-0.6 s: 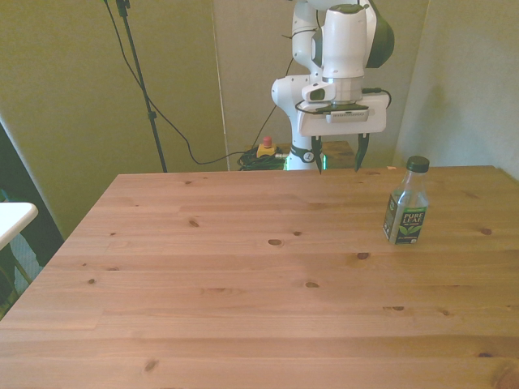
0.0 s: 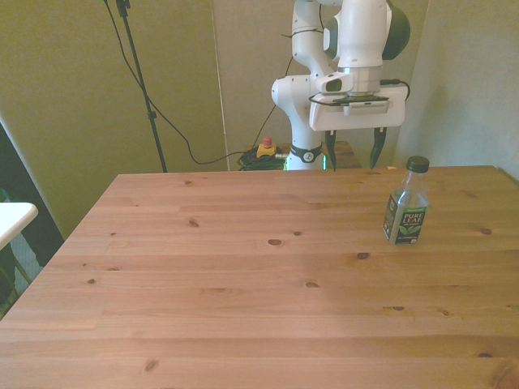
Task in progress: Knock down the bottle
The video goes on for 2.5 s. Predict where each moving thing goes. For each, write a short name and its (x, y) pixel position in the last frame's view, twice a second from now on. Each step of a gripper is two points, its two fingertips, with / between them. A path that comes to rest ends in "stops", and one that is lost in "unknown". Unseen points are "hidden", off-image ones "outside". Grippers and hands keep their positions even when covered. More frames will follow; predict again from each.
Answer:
clear plastic tea bottle: (406, 207) (406, 207) (406, 207) (406, 207) (410, 211) (420, 220)
gripper: (334, 167)/(368, 165) (369, 160)/(396, 158) (390, 164)/(403, 163) (405, 166)/(405, 166) (413, 175)/(413, 175) (425, 194)/(425, 194)

